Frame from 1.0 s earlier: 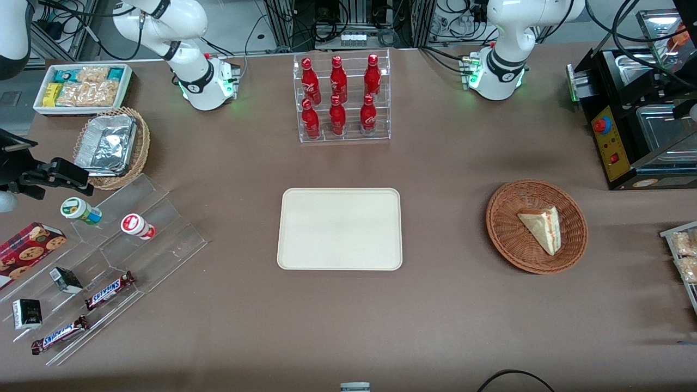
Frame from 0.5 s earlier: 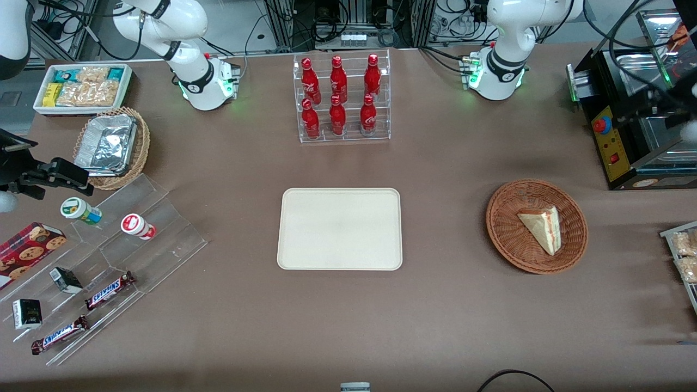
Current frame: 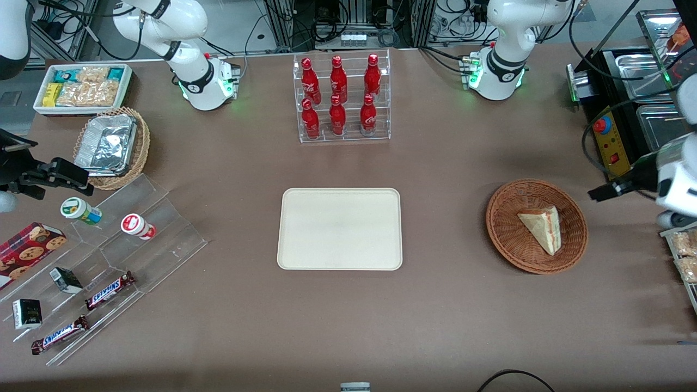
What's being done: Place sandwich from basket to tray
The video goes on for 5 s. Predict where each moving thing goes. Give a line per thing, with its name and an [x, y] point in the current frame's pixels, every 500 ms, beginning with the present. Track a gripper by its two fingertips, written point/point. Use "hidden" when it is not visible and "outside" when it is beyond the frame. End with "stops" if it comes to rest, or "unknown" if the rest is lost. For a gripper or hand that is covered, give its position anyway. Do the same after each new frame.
triangular sandwich: [543, 229] [543, 229] [543, 229] [543, 229] [543, 229] [528, 223] [477, 216] [408, 217] [392, 222] [364, 218] [364, 219]
gripper: [591, 197]/[624, 180] [558, 216]/[580, 195] [551, 223]/[568, 200] [537, 228]/[555, 206] [535, 226]/[546, 213] [536, 216]/[541, 211] [464, 196]/[469, 193] [399, 191]/[404, 189] [388, 198]/[393, 197] [359, 196]/[364, 195] [369, 206]/[374, 206]

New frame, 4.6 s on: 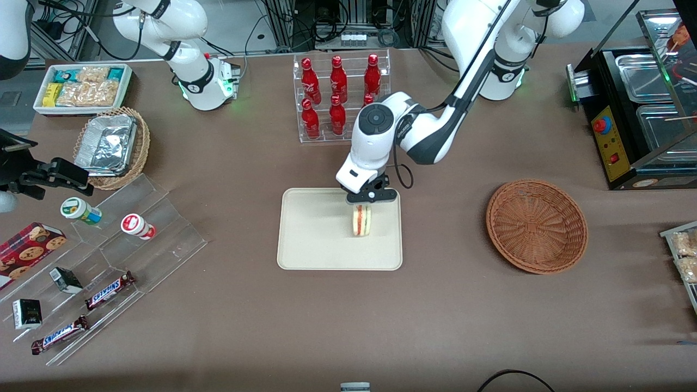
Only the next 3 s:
gripper: [360, 197]/[364, 196] [369, 207]/[374, 206] [363, 211]/[382, 209] [395, 204]/[429, 196] [486, 198]/[520, 182] [521, 198]/[552, 183] [513, 190]/[547, 179]

